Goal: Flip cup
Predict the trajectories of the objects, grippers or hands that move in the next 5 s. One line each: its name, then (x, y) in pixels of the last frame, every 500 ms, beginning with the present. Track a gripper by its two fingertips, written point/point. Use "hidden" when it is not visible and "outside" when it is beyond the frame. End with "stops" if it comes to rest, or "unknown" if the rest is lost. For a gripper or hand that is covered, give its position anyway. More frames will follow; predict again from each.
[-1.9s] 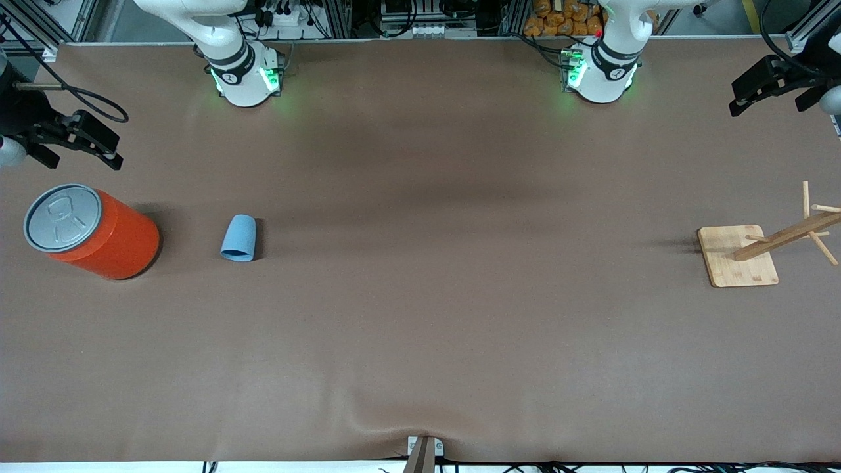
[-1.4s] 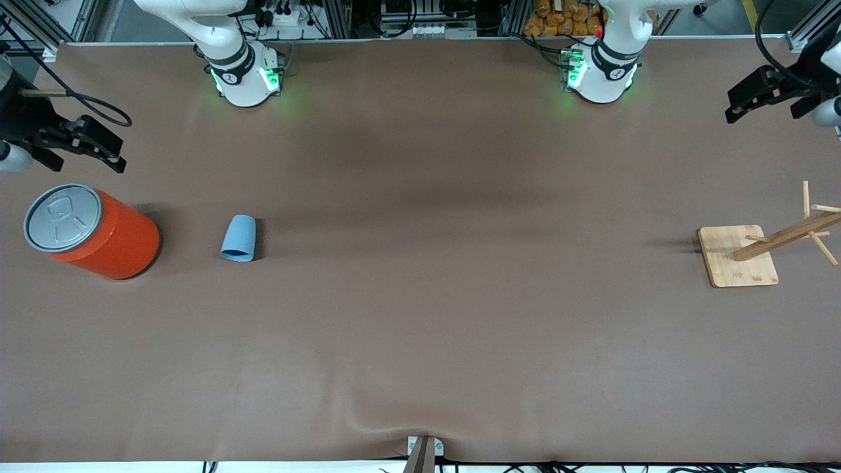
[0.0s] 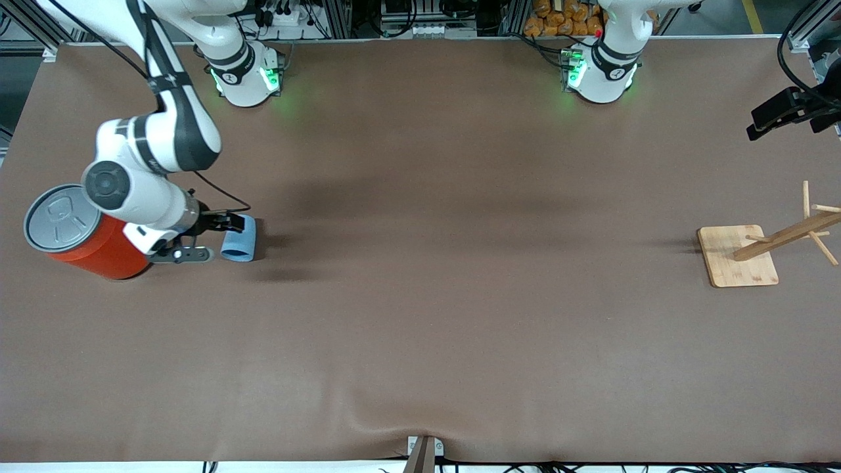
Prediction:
blue cup: (239, 239) (239, 239) (239, 239) (241, 245) (253, 256) (363, 256) (437, 248) (460, 237) stops
robot's left gripper: (752, 136)/(810, 128) (749, 138)/(806, 130) (749, 138)/(805, 130) (748, 139)/(804, 131) (746, 139)/(801, 131) (745, 139)/(801, 131) (743, 140)/(799, 132) (734, 150)/(787, 143) (711, 173)/(761, 167) (680, 194)/(723, 191) (619, 218)/(654, 216)
robot's right gripper: (201, 230)/(238, 229) (217, 229)/(252, 226) (221, 237)/(255, 234) (224, 242)/(252, 239) (233, 258)/(262, 249) (352, 265)/(376, 242) (437, 266)/(442, 239) (463, 248)/(462, 223) (461, 250)/(461, 226) stops

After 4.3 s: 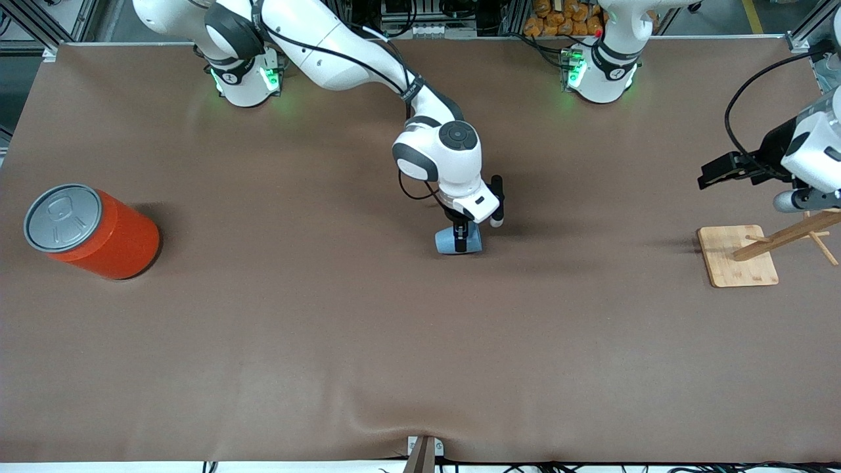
robot's left gripper: (700, 185)/(748, 181) (637, 213)/(675, 212) (589, 225)/(615, 220) (559, 234)/(578, 233) (548, 235)/(561, 237) (528, 230)/(538, 232) (507, 227)/(515, 228) (492, 230)/(501, 230) (475, 233)/(484, 234) (469, 242)/(476, 242) (455, 245)/(461, 245)
robot's right gripper: (461, 250)/(461, 226) (459, 254)/(459, 225) (459, 257)/(460, 227) (459, 256)/(460, 227) (453, 257)/(458, 225) (355, 312)/(380, 277) (188, 313)/(232, 282) (88, 275)/(141, 256) (88, 275)/(141, 256) (85, 262)/(137, 251) (77, 247)/(129, 244)

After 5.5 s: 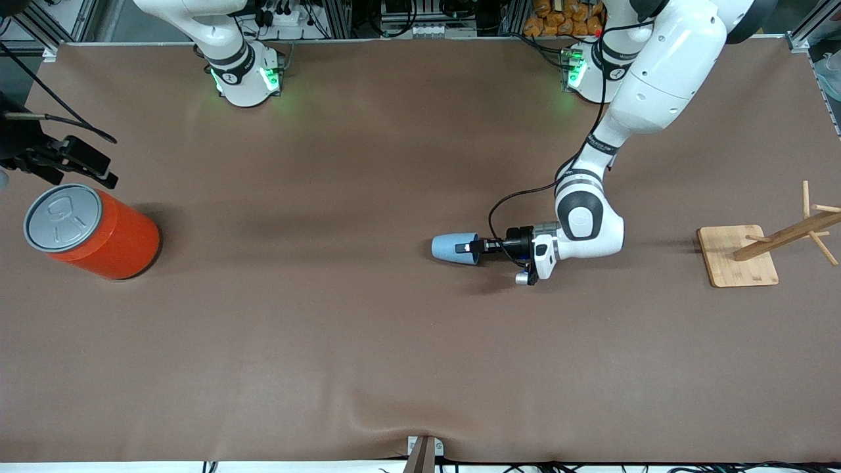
blue cup: (456, 248) (456, 253) (464, 251) (490, 253) (553, 266) (636, 286) (633, 282) stops
robot's left gripper: (456, 248)/(456, 248) (456, 254)/(457, 254) (461, 252)/(462, 251) (482, 255)/(483, 255) (559, 271)/(560, 271) (625, 288)/(627, 287) (622, 285)/(624, 285) (615, 289)/(636, 284) (649, 273)/(693, 262) (682, 226)/(735, 216) (691, 183)/(744, 175)

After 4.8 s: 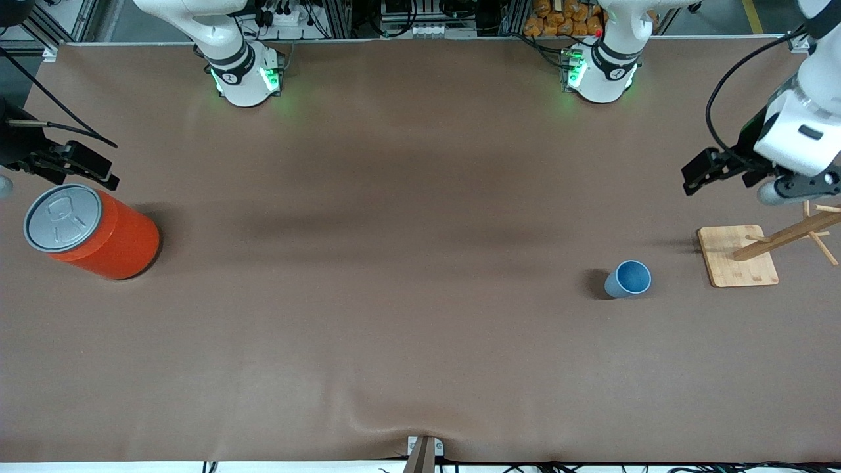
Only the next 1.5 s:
robot's left gripper: (689, 190)/(743, 182) (690, 182)/(744, 175) (694, 181)/(748, 174) (705, 166)/(762, 162)

